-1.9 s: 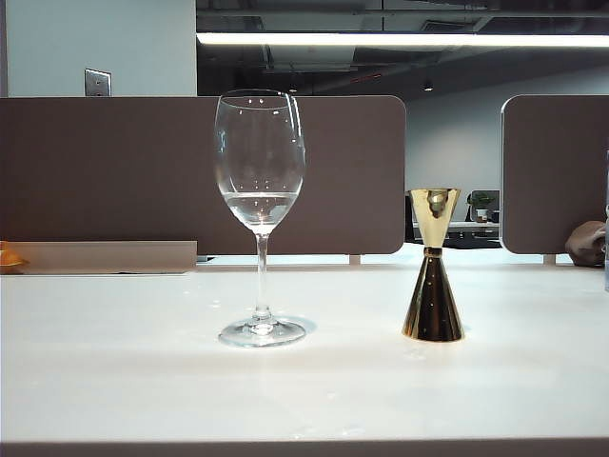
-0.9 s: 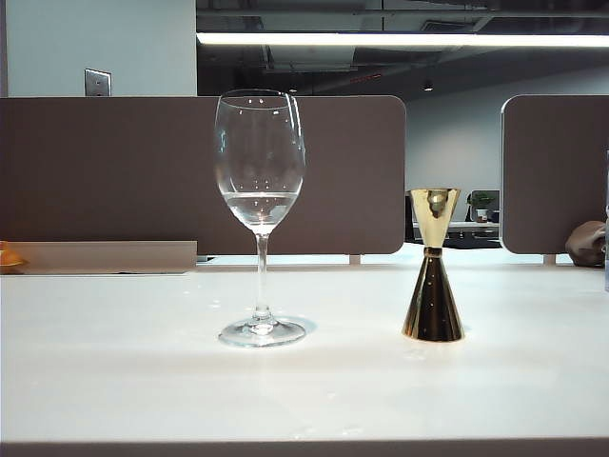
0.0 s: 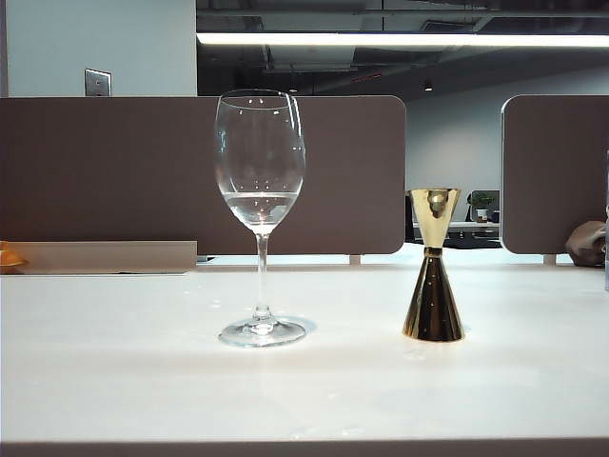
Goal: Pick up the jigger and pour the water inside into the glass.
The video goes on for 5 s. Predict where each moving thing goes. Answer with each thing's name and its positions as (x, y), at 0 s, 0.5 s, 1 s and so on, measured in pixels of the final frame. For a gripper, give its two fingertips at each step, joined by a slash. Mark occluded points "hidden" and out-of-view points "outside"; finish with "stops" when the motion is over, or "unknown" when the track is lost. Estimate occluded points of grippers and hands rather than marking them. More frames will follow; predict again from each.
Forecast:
robot's right gripper: outside outside outside outside outside (522, 82)/(524, 83) (489, 144)/(490, 144) (482, 196)/(493, 197) (449, 225)/(476, 228) (434, 235)/(466, 238) (418, 244)/(452, 245)

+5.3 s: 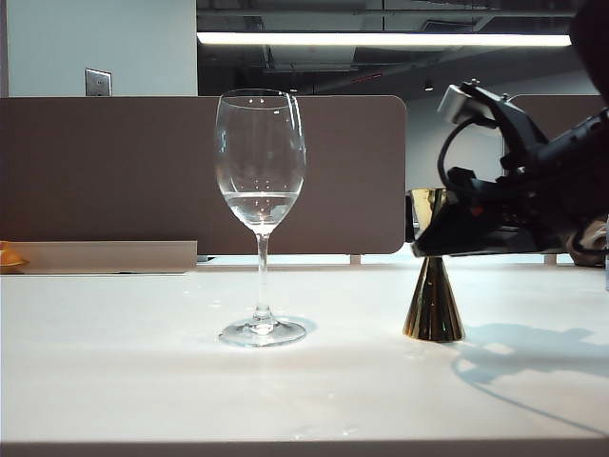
gold metal jigger: (434, 267) (434, 266) (436, 265) (438, 261) (437, 243) (435, 195) (434, 119) (426, 79) (422, 65) (422, 70) (407, 64)
robot's right gripper: (413, 248)/(446, 250) (401, 247)/(434, 249) (409, 251)/(424, 251) (411, 251)/(423, 252) (412, 245)/(422, 246) (413, 198)/(421, 199) (410, 112)/(418, 114) (402, 67)/(409, 69) (396, 64)/(404, 65) (396, 65)/(403, 66) (388, 44)/(395, 46)

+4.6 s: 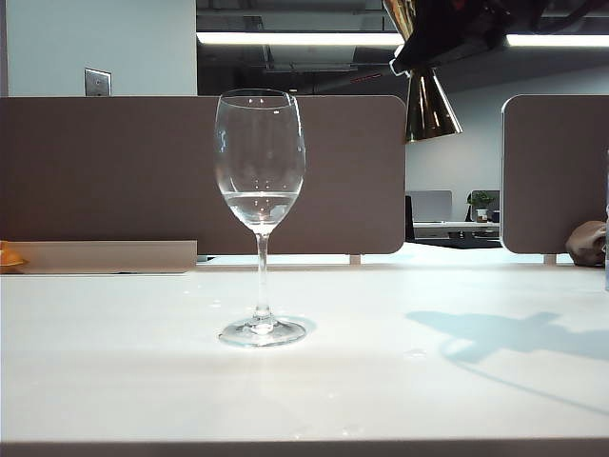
gold metal jigger: (422, 70) (403, 63) (385, 69) (372, 84) (365, 94) (356, 105) (339, 116) (332, 121) (338, 122) (340, 121) (335, 102)
robot's right gripper: (395, 64)/(402, 65) (383, 52)/(391, 53) (352, 73)/(360, 73) (348, 82)/(355, 81) (347, 82)/(355, 81) (333, 108)/(340, 107) (311, 112)/(318, 110) (302, 126)/(308, 123) (308, 116)/(313, 112) (313, 132)/(316, 127) (310, 106)/(313, 100)

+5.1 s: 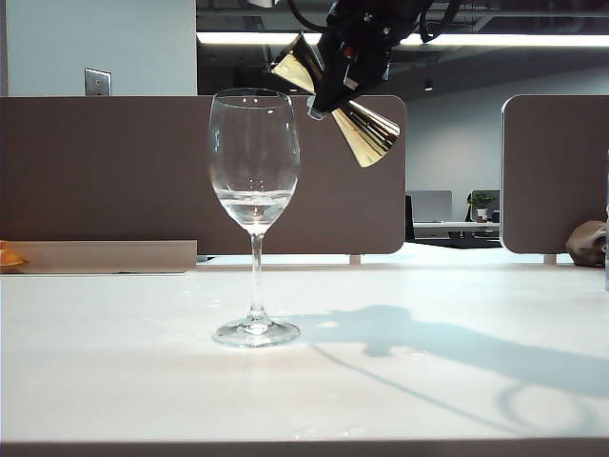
gold metal jigger: (336, 103) (328, 90) (329, 78) (323, 48) (320, 39) (329, 33) (379, 29) (415, 96) (426, 149) (421, 200) (413, 239)
robot's right gripper: (310, 110)/(313, 103) (303, 98)/(303, 90) (308, 95)/(306, 87) (307, 59)/(306, 49) (303, 54)/(300, 44) (300, 40)/(302, 32) (359, 33)/(367, 29) (403, 85)/(412, 84) (404, 147)/(413, 146) (389, 188)/(398, 187) (384, 225)/(393, 224)

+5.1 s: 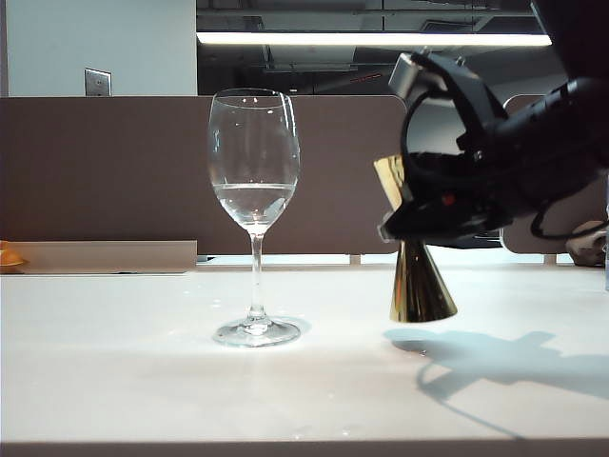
gold metal jigger: (412, 242) (411, 268) stops
robot's right gripper: (383, 230)/(392, 228) (382, 256)/(392, 254) (377, 258)/(395, 254) (367, 235)/(415, 228) (406, 159)/(457, 158) (485, 121)/(532, 119) outside outside outside outside outside

